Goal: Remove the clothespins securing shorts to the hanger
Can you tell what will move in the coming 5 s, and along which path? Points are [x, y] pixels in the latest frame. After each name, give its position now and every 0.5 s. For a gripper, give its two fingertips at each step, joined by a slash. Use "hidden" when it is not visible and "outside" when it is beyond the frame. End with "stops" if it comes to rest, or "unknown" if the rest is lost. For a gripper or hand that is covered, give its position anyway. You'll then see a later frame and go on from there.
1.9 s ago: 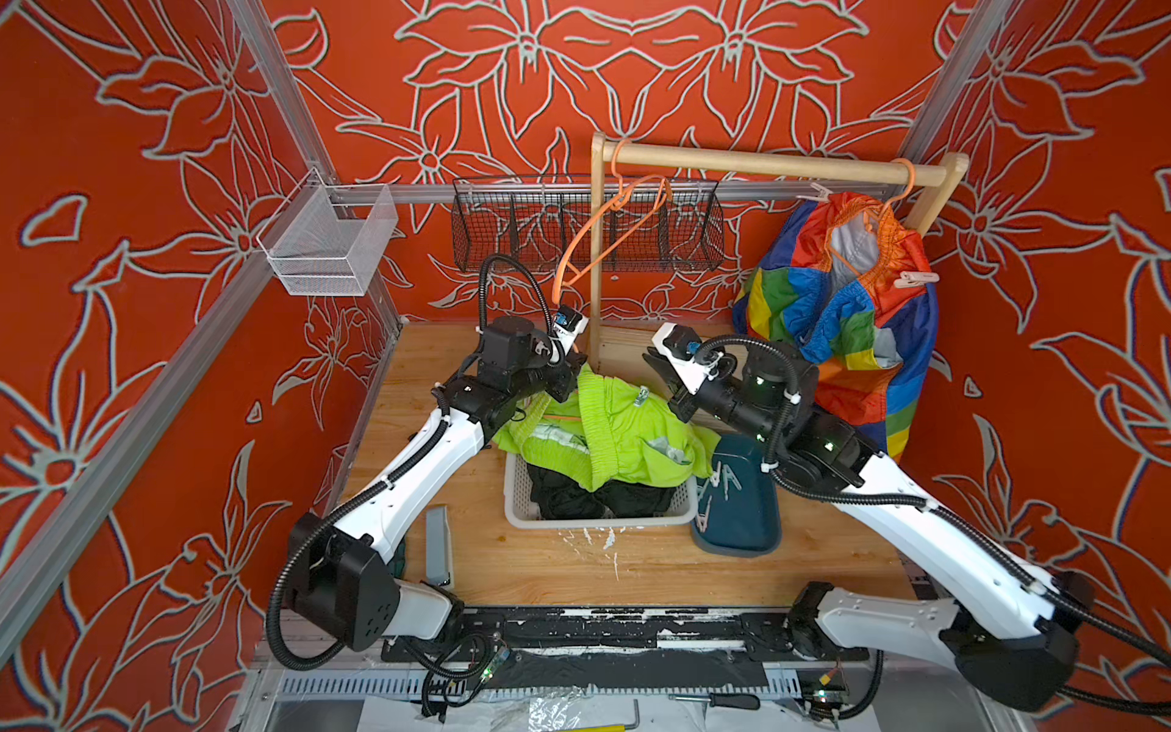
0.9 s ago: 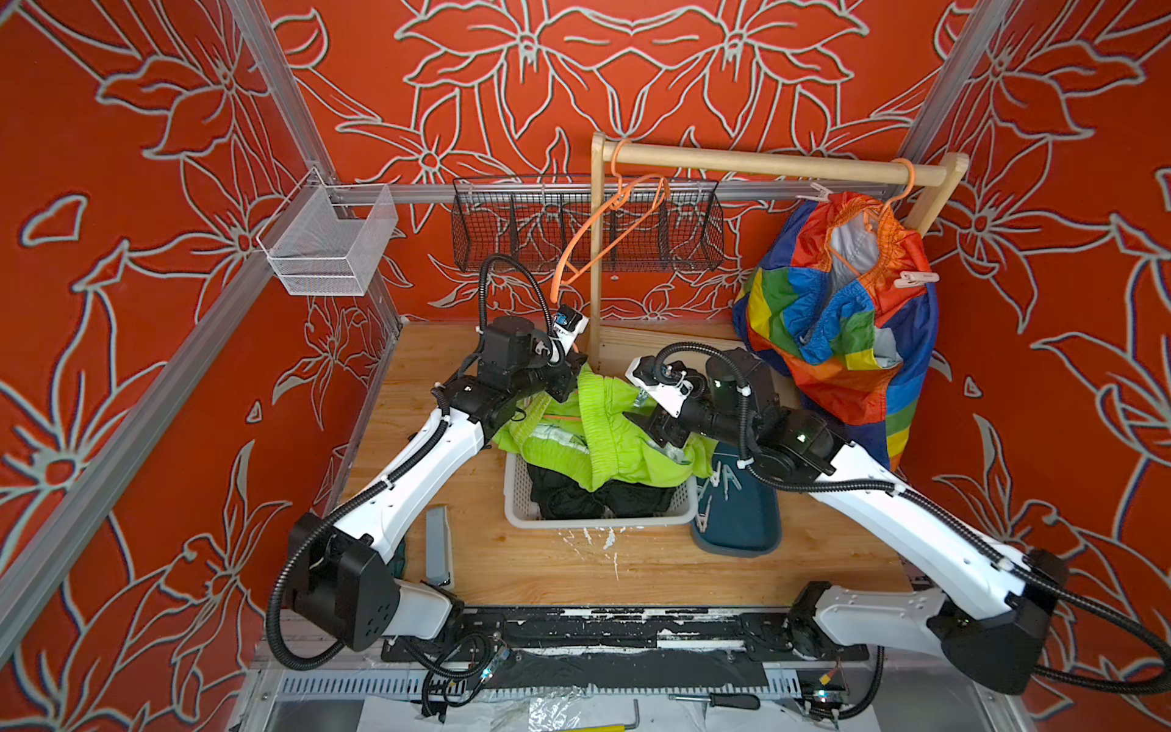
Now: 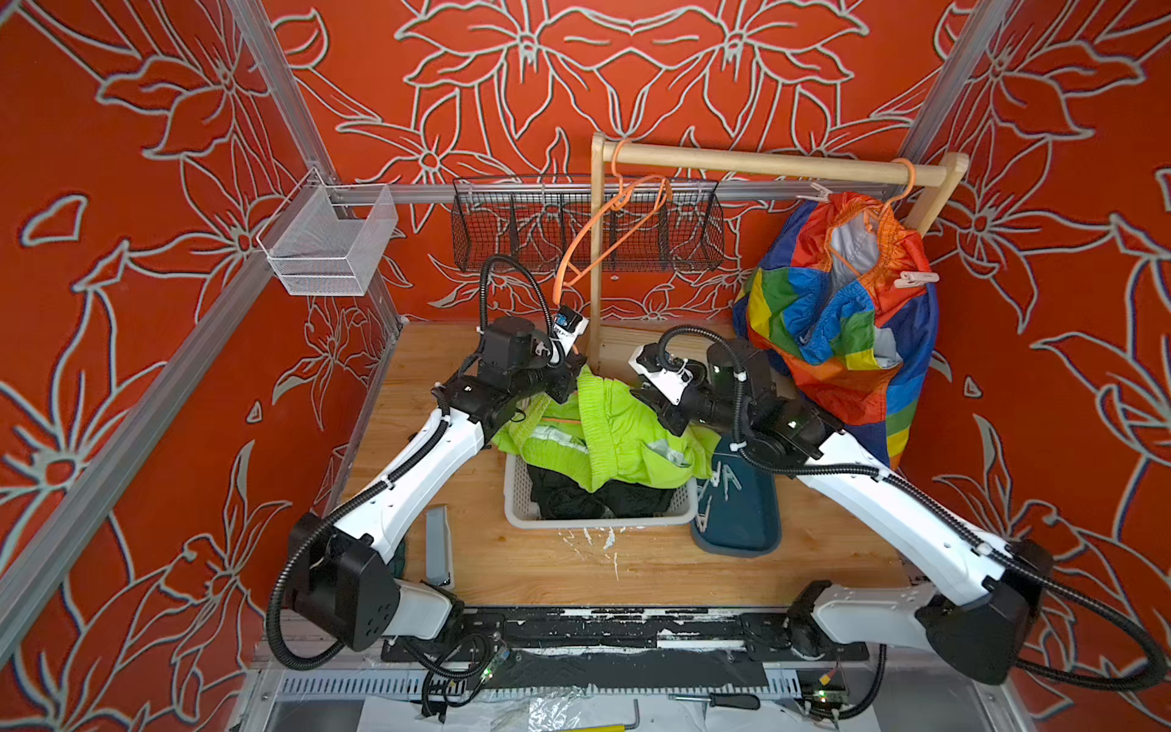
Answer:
pale green clothespin: [639, 390] [639, 383] [637, 373] [638, 352] [703, 361] hidden [743, 472] stops
robot's right gripper: [627, 389]/[634, 378] [627, 383]/[633, 373] [627, 368]/[633, 359] [630, 355]/[635, 348] [689, 346]/[695, 341] [732, 416]/[740, 416] [738, 430]/[761, 434] [731, 356]/[759, 350] [641, 378]/[659, 355] [616, 390]/[631, 366] [618, 384]/[620, 380]

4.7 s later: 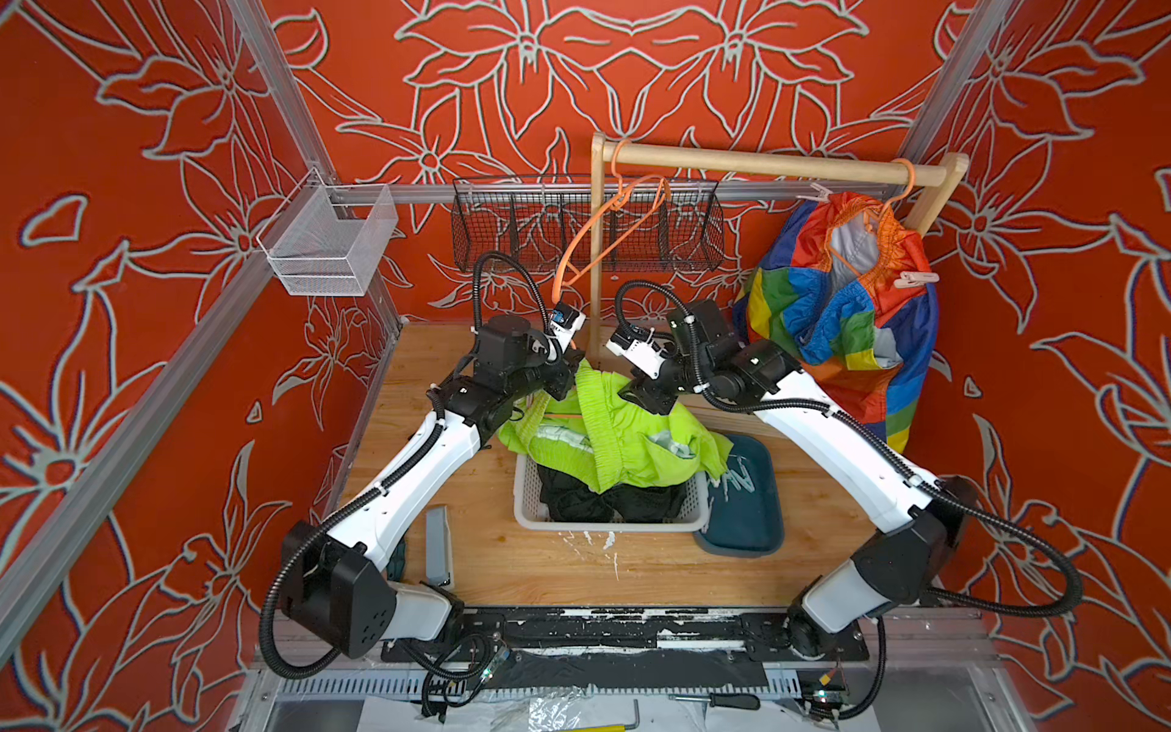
neon green shorts: [613, 430] [611, 427] [610, 423] [613, 416] [618, 403] [616, 407] stops
orange plastic hanger: [584, 410] [591, 397] [599, 383] [610, 370] [620, 354] [616, 359] [618, 364] [628, 371] stops
pink clothespin: hidden hidden [547, 373] [554, 351] [565, 328] [561, 336] [562, 344] [584, 357] [597, 364] stops
robot's left gripper: [581, 352]/[583, 354] [579, 351]/[582, 354] [510, 319]/[547, 337] [502, 333]/[538, 354] [510, 337]/[543, 359] [503, 333]/[536, 352] [533, 339]/[554, 354] [553, 352]/[556, 354] [579, 365]/[583, 369] stops
robot's right gripper: [615, 390]/[627, 371] [621, 386]/[623, 382] [640, 389]/[642, 387] [659, 385]/[661, 383] [671, 374]/[672, 372] [670, 380]/[671, 378] [669, 382]/[670, 380] [672, 377]/[678, 369] [674, 394]/[699, 360] [612, 412]/[629, 377] [591, 385]/[608, 355]

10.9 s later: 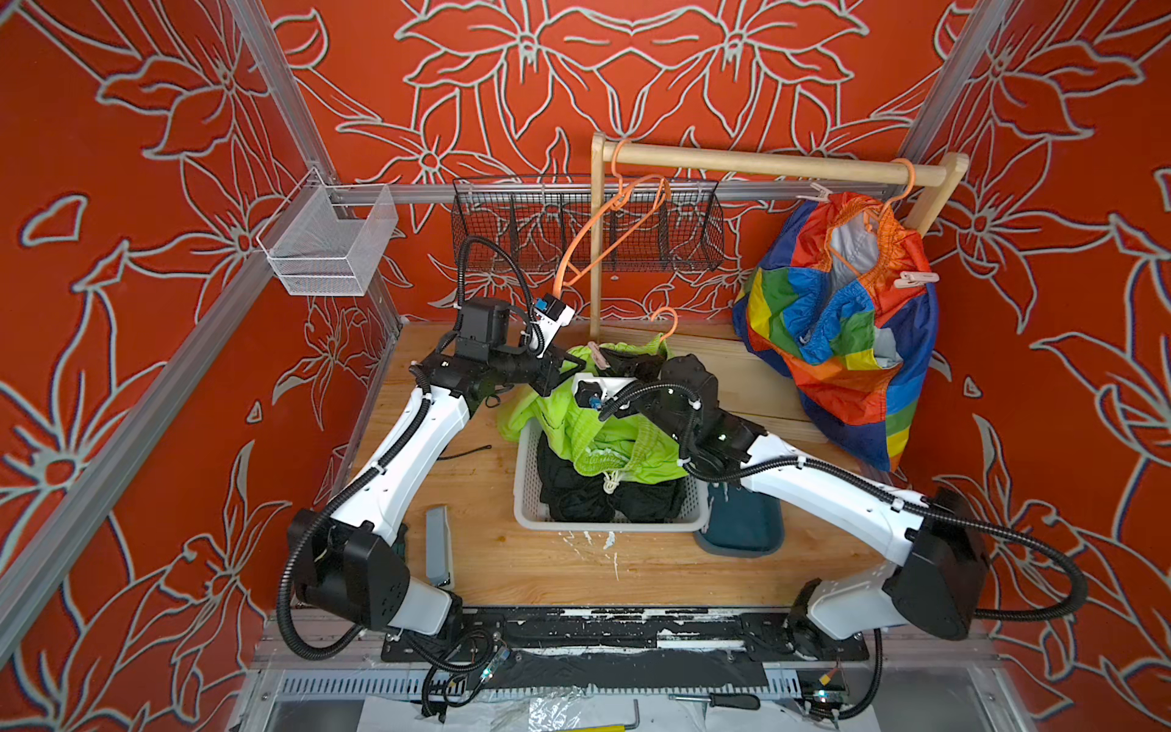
neon green shorts: [615, 412] [615, 412] [615, 410] [616, 410] [603, 391] [594, 379] [599, 379] [610, 393] [611, 404] stops
orange plastic hanger: [635, 370] [635, 370] [633, 368] [633, 368] [610, 343] [598, 326] [605, 329] [622, 349] [626, 362] stops
pink clothespin: [597, 357] [597, 357] [608, 353] [696, 407] hidden [739, 498] stops
robot's left gripper: [581, 362]/[584, 365] [579, 362]/[583, 364] [578, 359]/[582, 362] [576, 359]/[580, 362] [540, 349]/[544, 352] [523, 335]/[528, 337] [527, 336]/[532, 338] [563, 356]/[567, 360] [559, 377]/[563, 380] [559, 384]/[563, 387] [557, 387]/[562, 391]
robot's right gripper: [593, 360]/[597, 348] [594, 358]/[598, 349] [604, 357]/[609, 348] [694, 359]/[704, 352] [751, 416]/[762, 415] [735, 486]/[744, 489] [728, 457]/[750, 464] [700, 381]/[725, 373] [649, 351]/[665, 341] [641, 332]/[653, 324] [642, 325]/[645, 323]

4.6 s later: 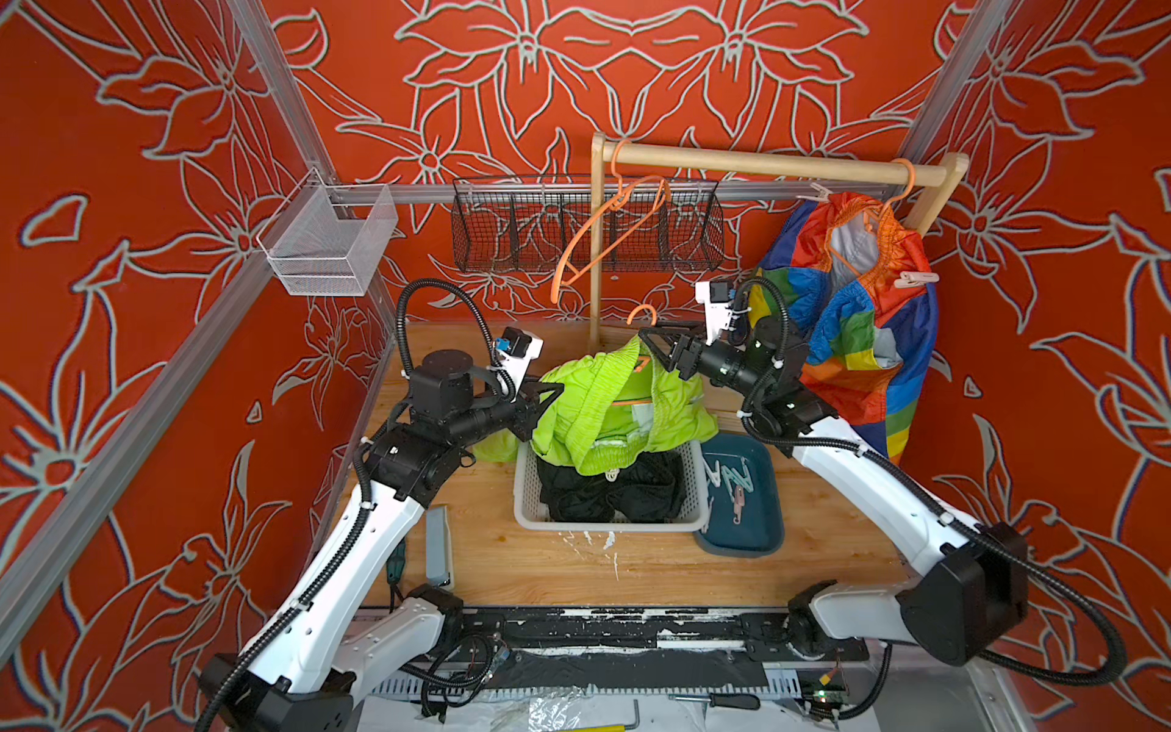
neon green shorts: [611, 408] [612, 410] [613, 410] [613, 407] [614, 405] [617, 406] [623, 408] [630, 410] [637, 412] [647, 408] [656, 400]
orange plastic hanger: [626, 366] [628, 369] [632, 371] [639, 370] [645, 370] [647, 371] [649, 375] [652, 382] [655, 388] [656, 368] [639, 343]
robot's left gripper: [558, 384]/[563, 388] [557, 388]/[562, 391] [531, 363]/[575, 385] [577, 350]/[627, 380] [605, 369]/[652, 395] [604, 366]/[649, 385] [608, 363]/[609, 364] [568, 357]/[570, 358] [536, 359]/[537, 359] [543, 389]/[545, 390] [584, 396]/[586, 396]
robot's right gripper: [641, 331]/[652, 324] [643, 324]/[645, 323] [663, 327]/[665, 325] [669, 325]/[672, 323] [669, 323]/[671, 322] [673, 324]/[675, 323] [672, 327]/[674, 326] [693, 356]/[695, 354] [711, 365]/[714, 363] [723, 341]/[725, 340] [696, 304]/[698, 304]

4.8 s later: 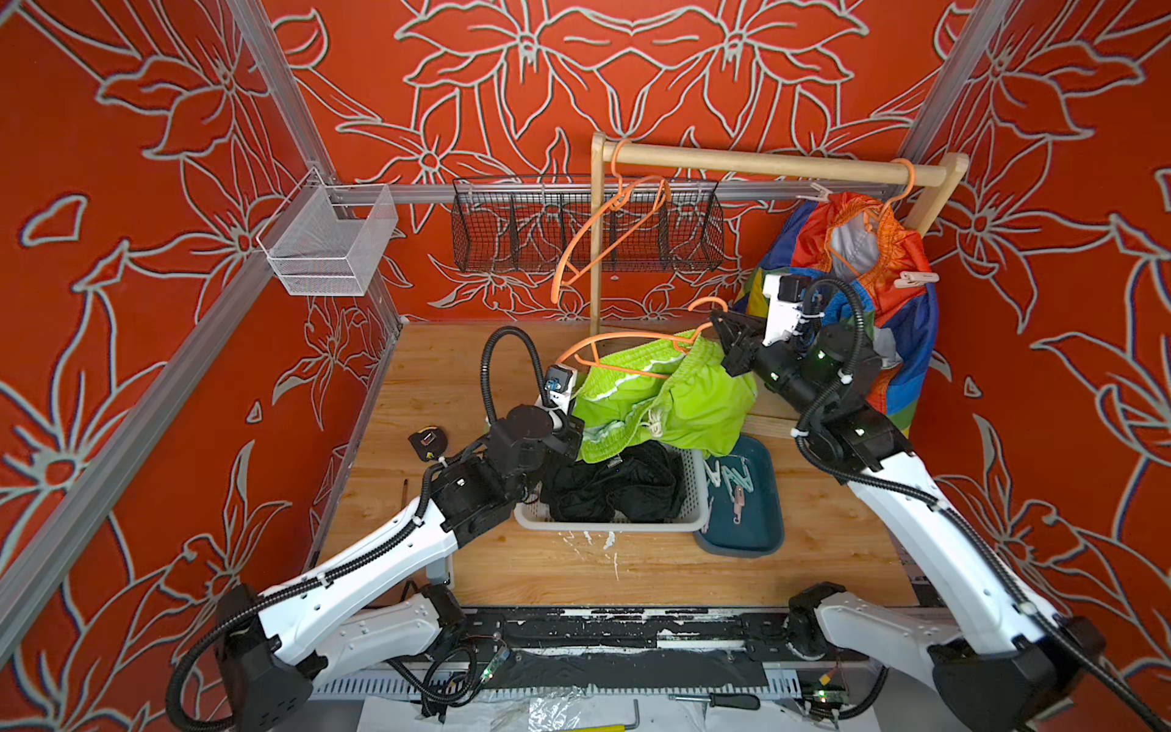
neon green shorts: [657, 399] [655, 401] [634, 418] [626, 447] [628, 456] stops
orange plastic hanger: [653, 351] [618, 329] [609, 286] [608, 249] [648, 274] [713, 307] [751, 281] [744, 240] [723, 226] [709, 224] [704, 228]
robot's left gripper: [571, 398]/[573, 399] [605, 393]/[607, 394] [582, 427]/[583, 428] [566, 439]/[567, 439] [530, 418]/[537, 420] [507, 405]/[557, 413] [510, 416]/[558, 423] stops
robot's right gripper: [713, 311]/[715, 310] [667, 290]/[670, 290] [639, 229]/[641, 228] [647, 192]/[649, 191] [681, 222]/[683, 221] [747, 273]/[750, 272] [755, 220]/[758, 219] [754, 176]/[757, 176] [735, 157]/[738, 157] [726, 166]/[729, 165] [710, 204]/[732, 200]

